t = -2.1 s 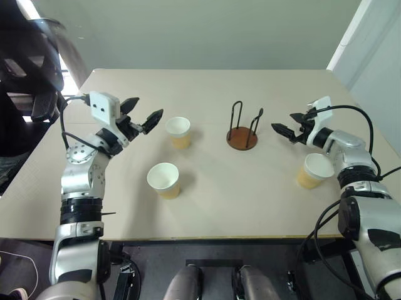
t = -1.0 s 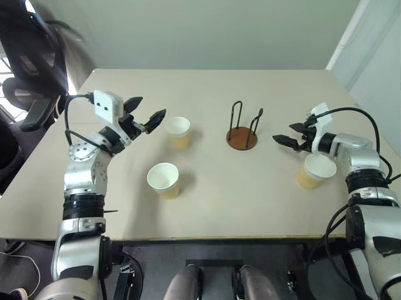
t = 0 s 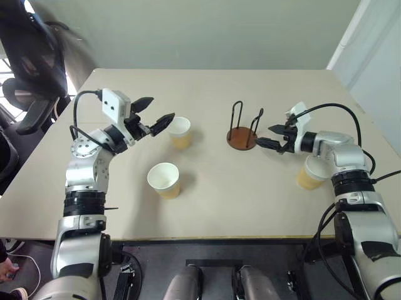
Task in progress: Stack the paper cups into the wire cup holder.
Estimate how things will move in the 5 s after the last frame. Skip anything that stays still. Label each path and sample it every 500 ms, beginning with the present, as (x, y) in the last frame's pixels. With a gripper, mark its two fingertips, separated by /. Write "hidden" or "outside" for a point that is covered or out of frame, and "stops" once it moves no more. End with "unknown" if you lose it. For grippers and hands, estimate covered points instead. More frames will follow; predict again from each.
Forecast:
wire cup holder with wooden base: (243, 130) (243, 130) (243, 130) (243, 130) (242, 130) (242, 132) (240, 141) (236, 161) stops
left gripper: (154, 98)/(175, 114) (159, 109)/(175, 128) (164, 106)/(178, 126) (163, 106)/(176, 126) (163, 106)/(176, 126) (162, 107)/(175, 127) (160, 109)/(173, 128) stops
right gripper: (268, 128)/(254, 141) (263, 128)/(250, 141) (256, 129)/(241, 141) (251, 128)/(237, 138) (247, 131)/(244, 133) (247, 133)/(244, 136) (248, 142)/(246, 144) (244, 160)/(243, 163) (245, 159)/(244, 162) (243, 160)/(242, 163) (243, 158)/(243, 166)

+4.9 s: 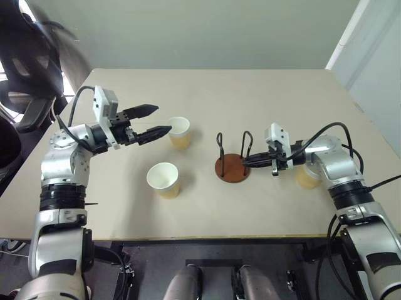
yellow and white paper cup: (315, 171) (315, 171) (315, 171) (315, 171) (316, 171) (316, 171) (319, 171) (319, 171) (317, 169) (308, 151) (300, 132)
left gripper: (159, 107)/(172, 127) (159, 107)/(172, 127) (159, 111)/(173, 129) (163, 113)/(175, 131) (168, 112)/(180, 132) (176, 119)/(182, 143) (177, 111)/(181, 137) (179, 111)/(182, 137) (178, 113)/(182, 140) (179, 114)/(183, 141) (181, 116)/(185, 143)
right gripper: (243, 160)/(242, 164) (244, 152)/(243, 176) (253, 144)/(251, 168) (267, 140)/(264, 163) (286, 139)/(282, 164) (303, 148)/(299, 174) (311, 161)/(311, 189) (318, 166)/(320, 194) (317, 167)/(318, 179) (315, 154)/(311, 163) (307, 137)/(302, 146)

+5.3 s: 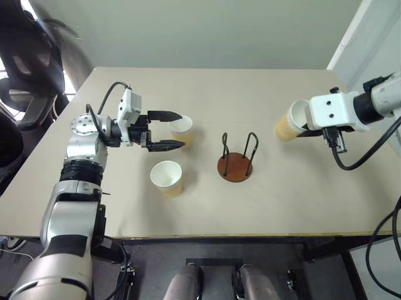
yellow and white paper cup: (294, 120) (268, 104) (250, 127) (243, 127) (247, 131) (239, 146) stops
left gripper: (182, 117)/(185, 144) (192, 117)/(195, 143) (194, 118)/(196, 144) (190, 117)/(192, 143) (190, 118)/(192, 144) (189, 118)/(192, 143) (184, 122)/(188, 145) (178, 115)/(183, 141) (178, 114)/(179, 141) (176, 111)/(175, 139) (173, 109)/(173, 136)
right gripper: (302, 127)/(296, 136) (278, 112)/(271, 123) (259, 133)/(256, 143) (251, 134)/(248, 143) (256, 136)/(253, 146) (239, 133)/(244, 151) (252, 123)/(254, 143) (259, 123)/(257, 143) (261, 127)/(258, 146) (263, 129)/(260, 149) (263, 131)/(261, 151)

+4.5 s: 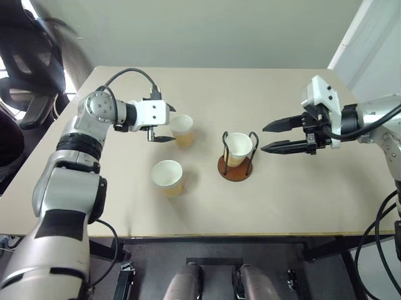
yellow and white paper cup: (182, 131) (183, 130) (184, 130) (184, 130) (185, 129) (185, 129) (185, 129) (184, 129) (187, 123) (209, 106) (233, 97)
left gripper: (176, 111)/(175, 139) (173, 109)/(173, 136) (176, 113)/(176, 140) (180, 115)/(181, 142) (182, 116)/(183, 143) (183, 118)/(183, 145) (184, 119)/(184, 147) (181, 126)/(180, 139) (183, 125)/(183, 130) (207, 110)/(209, 118) (230, 101)/(234, 112)
right gripper: (263, 129)/(260, 149) (263, 131)/(261, 151) (268, 133)/(267, 152) (267, 134)/(266, 153) (266, 135)/(265, 154) (264, 136)/(263, 155) (263, 137)/(262, 157) (263, 137)/(262, 157) (266, 139)/(265, 158) (272, 145)/(272, 163) (282, 148)/(282, 166)

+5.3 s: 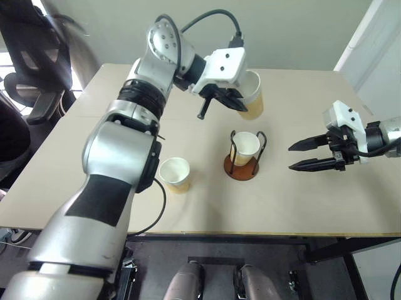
yellow and white paper cup: (247, 95) (248, 106) (248, 122) (245, 127) (242, 134) (241, 141) (240, 146) stops
left gripper: (244, 98)/(248, 111) (245, 108)/(249, 121) (246, 124)/(247, 137) (241, 129)/(242, 141) (244, 126)/(239, 143) (250, 122)/(239, 146) (252, 111)/(237, 141) (222, 124)/(204, 152) (193, 137)/(171, 162) (181, 150)/(154, 172) (171, 165)/(141, 185)
right gripper: (288, 149)/(288, 167) (296, 144)/(296, 163) (297, 148)/(298, 167) (299, 147)/(300, 166) (299, 147)/(300, 166) (299, 147)/(300, 166) (299, 149)/(300, 169) (300, 152)/(302, 172) (301, 155)/(304, 174) (303, 157)/(306, 176) (304, 157)/(308, 177)

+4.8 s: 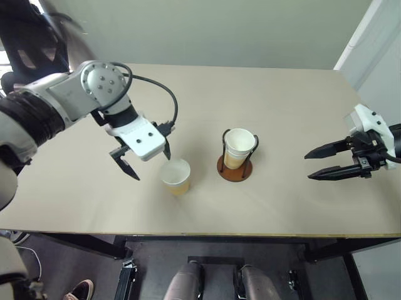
yellow and white paper cup: (176, 176) (176, 176) (179, 174) (182, 171) (188, 161) (208, 127) (229, 92) (237, 103) (240, 115) (240, 120) (240, 127)
left gripper: (169, 159)/(140, 180) (174, 174)/(142, 192) (176, 173)/(155, 187) (178, 173)/(168, 182) (184, 164)/(182, 171) (204, 130)/(204, 140) (224, 96)/(226, 108) (231, 106)/(232, 118) (235, 118)/(235, 129) (234, 122)/(235, 133) (238, 128)/(233, 138)
right gripper: (304, 157)/(308, 177) (304, 157)/(308, 177) (302, 158)/(306, 177) (301, 158)/(304, 177) (301, 158)/(304, 177) (303, 152)/(306, 170) (306, 146)/(308, 164) (307, 146)/(309, 165) (306, 150)/(309, 168) (305, 151)/(308, 170) (304, 152)/(307, 170)

